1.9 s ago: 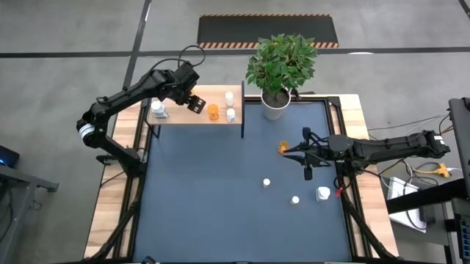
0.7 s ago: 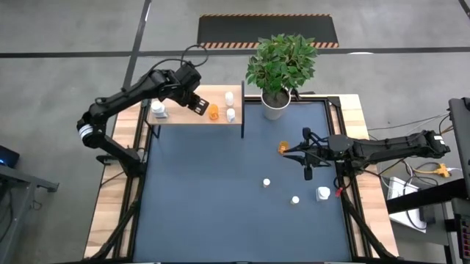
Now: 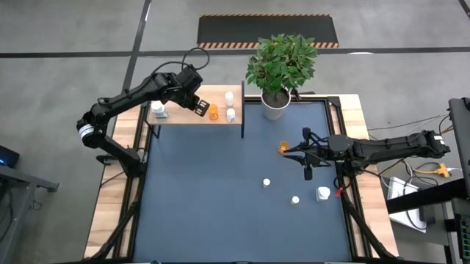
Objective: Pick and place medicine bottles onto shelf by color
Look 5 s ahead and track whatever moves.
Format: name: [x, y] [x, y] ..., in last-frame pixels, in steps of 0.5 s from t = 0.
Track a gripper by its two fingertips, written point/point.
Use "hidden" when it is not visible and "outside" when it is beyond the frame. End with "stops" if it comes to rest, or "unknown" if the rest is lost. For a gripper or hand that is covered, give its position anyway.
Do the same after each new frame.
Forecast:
robot's left gripper: [196, 102]/[196, 103] [194, 101]/[195, 101] [194, 101]/[195, 101] [194, 101]/[195, 101] [203, 96]/[203, 96] [238, 148]/[238, 149] [248, 177]/[248, 177] [268, 180]/[268, 186] stops

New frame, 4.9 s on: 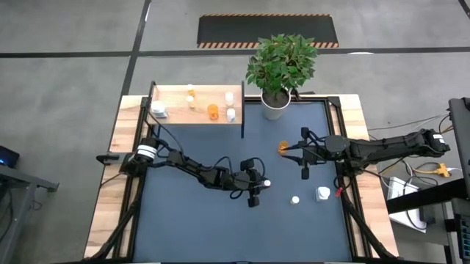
small red bottle with white cap: [267, 184] [267, 182] [247, 155] [214, 129] [192, 113] stops
robot's left gripper: [268, 181]/[269, 186] [268, 179]/[269, 184] [247, 150]/[250, 155] [204, 116]/[209, 119] [189, 106]/[195, 107] [186, 112]/[191, 112] [186, 112]/[191, 112] [188, 111]/[193, 111] stops

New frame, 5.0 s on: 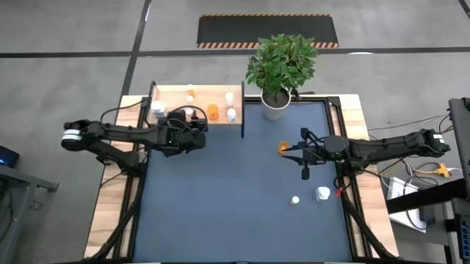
orange pill bottle: [283, 147] [283, 147] [283, 147] [283, 147] [283, 147] [283, 147] [283, 147] hidden hidden hidden [247, 143]
robot's left gripper: [185, 110]/[195, 111] [183, 104]/[193, 104] [218, 118]/[224, 127] [218, 136]/[220, 148] [204, 130]/[206, 143] [194, 126]/[196, 139] [194, 127]/[196, 140] [195, 128]/[197, 141] [195, 128]/[198, 141] [196, 131]/[198, 143] [197, 134]/[200, 146]
robot's right gripper: [281, 156]/[281, 152] [281, 156]/[281, 152] [281, 155]/[281, 152] [281, 151]/[281, 148] [281, 130]/[282, 127] [277, 136]/[278, 133] [283, 151]/[283, 148] [282, 152]/[282, 147] [282, 153]/[282, 151] [274, 155]/[274, 155] [251, 152]/[251, 152]

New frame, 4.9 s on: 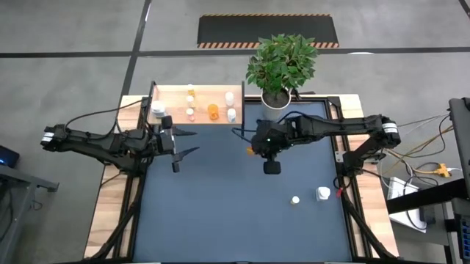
orange pill bottle: [252, 150] [228, 119] [210, 93] [211, 90] [213, 86] [214, 85] [213, 83] [212, 83] [212, 85] [208, 96] [231, 143]
robot's right gripper: [255, 153]/[255, 153] [227, 130]/[227, 130] [216, 94]/[216, 94] [218, 78]/[218, 78] [216, 85]/[216, 85] [216, 86]/[216, 86] [216, 87]/[216, 87] [216, 90]/[216, 90] [215, 89]/[215, 89] [213, 102]/[213, 102] [239, 152]/[239, 152]

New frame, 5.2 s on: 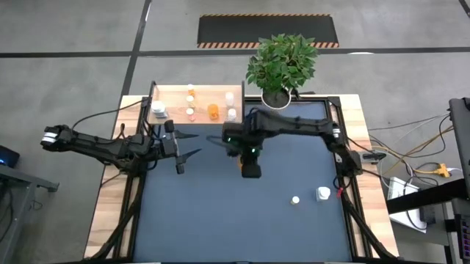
orange pill bottle: [242, 163] hidden hidden hidden hidden [244, 166] [244, 166] [244, 166] [243, 167] [245, 169] [236, 144]
robot's left gripper: [199, 136]/[201, 147] [199, 136]/[201, 147] [199, 136]/[201, 147] [198, 135]/[201, 147] [206, 145]/[207, 156] [231, 160]/[231, 171] [245, 168]/[244, 178] [243, 164]/[244, 173] [242, 167]/[242, 173] [246, 171]/[246, 171] [237, 146]/[237, 146]
robot's right gripper: [244, 166]/[244, 166] [244, 165]/[244, 165] [242, 170]/[242, 170] [246, 170]/[246, 164] [250, 175]/[249, 170] [263, 160]/[263, 157] [277, 157]/[276, 154] [280, 158]/[280, 156] stops

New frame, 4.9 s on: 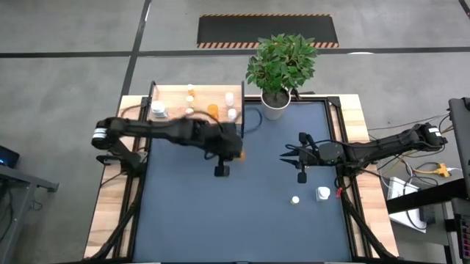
orange pill bottle: [239, 155] [220, 96] [213, 89] hidden hidden hidden hidden hidden hidden hidden hidden
robot's left gripper: [240, 156]/[240, 156] [221, 98]/[221, 98] [215, 89]/[215, 89] [216, 91]/[216, 91] [216, 92]/[216, 92] [215, 95]/[215, 95] [214, 94]/[214, 94] [213, 94]/[215, 96] [211, 87]/[215, 92] [224, 96]/[225, 98] [225, 99]/[225, 99]

